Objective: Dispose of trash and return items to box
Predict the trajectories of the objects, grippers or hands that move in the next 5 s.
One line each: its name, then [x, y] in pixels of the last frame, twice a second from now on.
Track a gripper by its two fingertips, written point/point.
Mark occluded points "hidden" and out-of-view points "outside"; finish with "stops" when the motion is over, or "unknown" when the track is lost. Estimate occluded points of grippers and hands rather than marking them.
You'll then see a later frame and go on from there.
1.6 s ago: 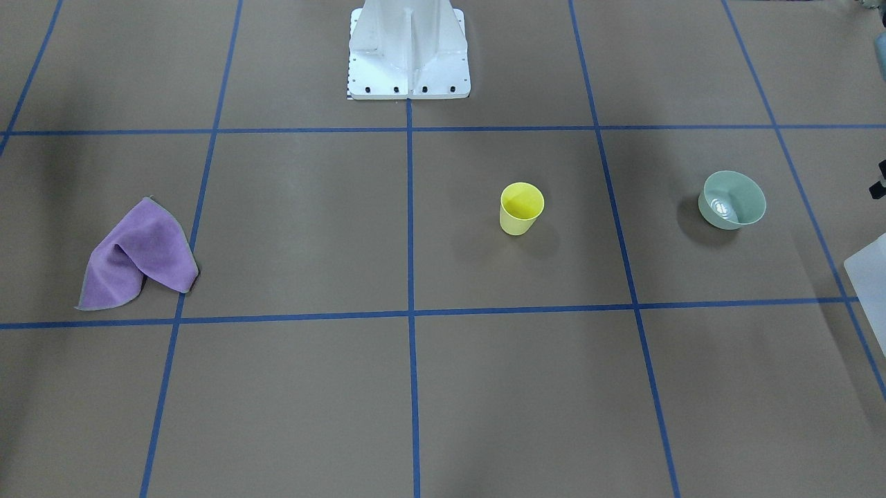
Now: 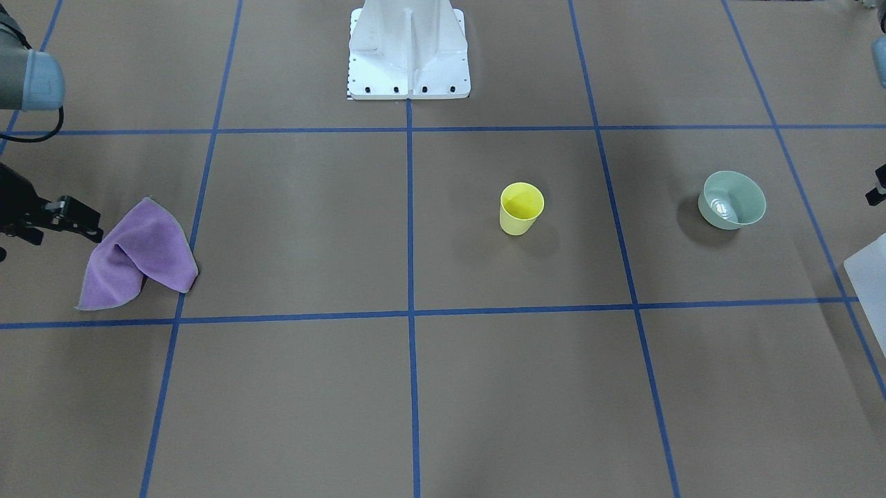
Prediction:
purple cloth: [138, 256] [138, 256] [131, 254] [108, 246] [84, 238] hidden hidden hidden hidden hidden hidden
pale green bowl: [732, 201] [732, 201] [732, 201] [732, 201] [732, 201] [732, 201] [732, 201] [726, 201] [792, 221] [862, 243] hidden
robot's left gripper: outside/[872, 200] outside/[872, 201] outside/[872, 201] [875, 216]/[824, 215] [822, 214]/[775, 213] [791, 211]/[747, 206] [771, 214]/[740, 209] [745, 209]/[744, 209] [771, 214]/[770, 214] [881, 248]/[880, 247] outside
robot's right gripper: [88, 255]/[31, 259] [129, 278]/[77, 280] [128, 275]/[94, 276] [97, 265]/[95, 265] [51, 253]/[49, 253] outside outside outside outside outside outside

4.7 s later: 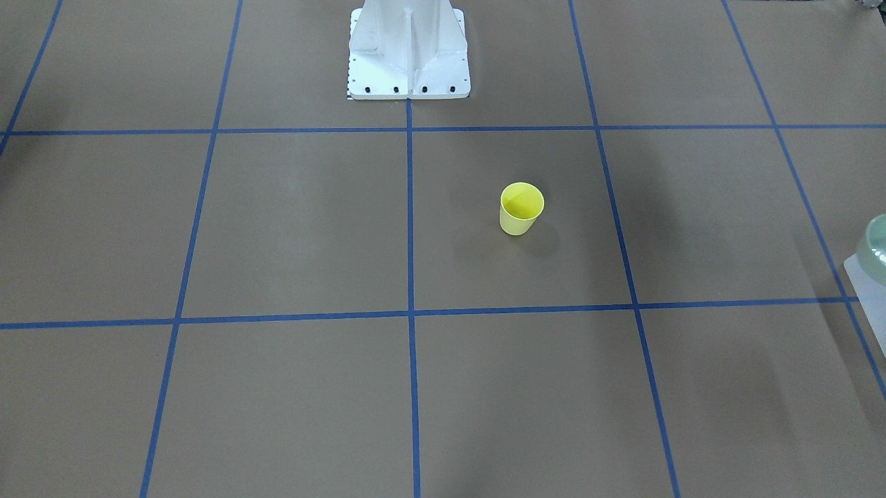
robot's left gripper: outside outside outside outside outside outside [734, 250]/[690, 250] [617, 195]/[571, 197] [565, 181]/[519, 183] [566, 190]/[520, 191] [566, 207]/[522, 208]

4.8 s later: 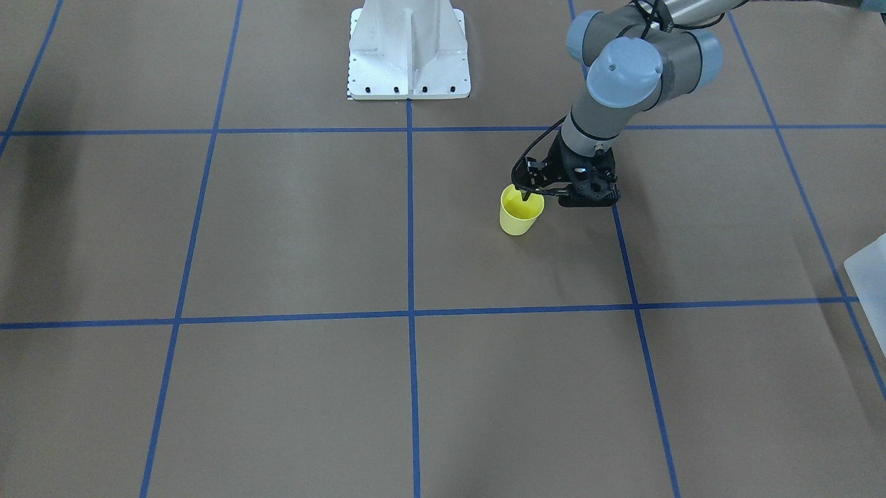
yellow cup: [521, 209] [542, 209] [563, 209] [580, 209] hidden hidden hidden hidden hidden hidden hidden
robot's left gripper: [568, 201]/[522, 203] [563, 211]/[525, 213] [544, 214]/[542, 215] [633, 212]/[632, 212] outside outside outside outside outside outside outside

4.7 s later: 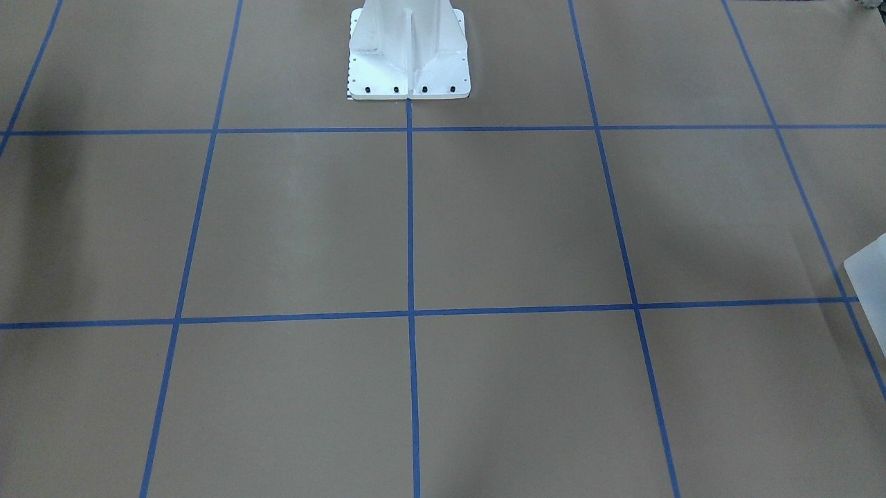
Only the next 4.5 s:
robot's left gripper: outside outside outside outside outside/[850, 177] outside/[844, 169] outside/[846, 172] outside/[849, 183] stops

